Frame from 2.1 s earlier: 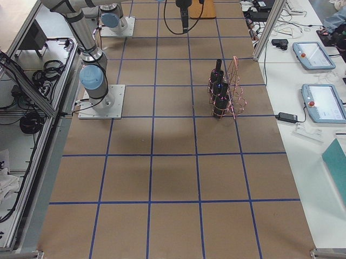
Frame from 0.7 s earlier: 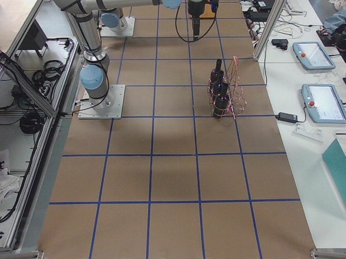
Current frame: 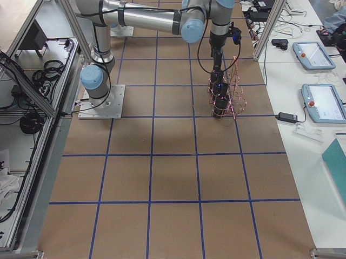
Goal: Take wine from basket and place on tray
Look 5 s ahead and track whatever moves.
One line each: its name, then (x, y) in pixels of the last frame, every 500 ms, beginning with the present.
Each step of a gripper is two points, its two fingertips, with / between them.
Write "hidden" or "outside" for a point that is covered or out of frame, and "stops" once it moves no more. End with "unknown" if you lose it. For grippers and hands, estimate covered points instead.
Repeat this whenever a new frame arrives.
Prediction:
dark wine bottle: (218, 90) (218, 90) (218, 90) (216, 85) (211, 77) (207, 68) (199, 58) (190, 49) (186, 42) (181, 41) (180, 42)
robot's right gripper: (213, 57)/(215, 69) (218, 66)/(221, 77) (219, 70)/(221, 79) (220, 75)/(221, 79) (223, 64)/(224, 68) (213, 48)/(214, 52) (196, 42)/(195, 46) (191, 31)/(190, 35) (185, 25)/(183, 28) (181, 25)/(179, 28) (180, 25)/(178, 28)

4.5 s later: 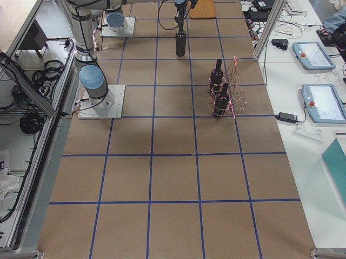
robot's left gripper: outside outside outside outside outside outside outside/(185, 4) (183, 10)/(181, 17) (180, 21)/(178, 29) (179, 24)/(177, 31) (180, 26)/(178, 31)
robot's right gripper: (181, 25)/(180, 28) (180, 25)/(178, 28) (180, 26)/(178, 28) (182, 21)/(177, 29) (190, 22)/(188, 31) (195, 30)/(195, 41) stops

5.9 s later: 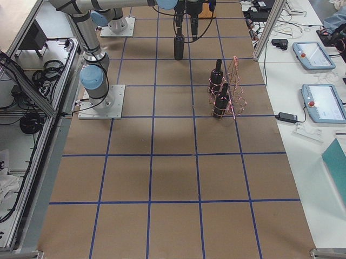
dark wine bottle: (179, 44) (186, 29) (194, 14) (198, 5) (201, 1) stops
robot's left gripper: (181, 28)/(180, 30) (188, 17)/(188, 19) outside outside outside outside outside outside outside outside outside

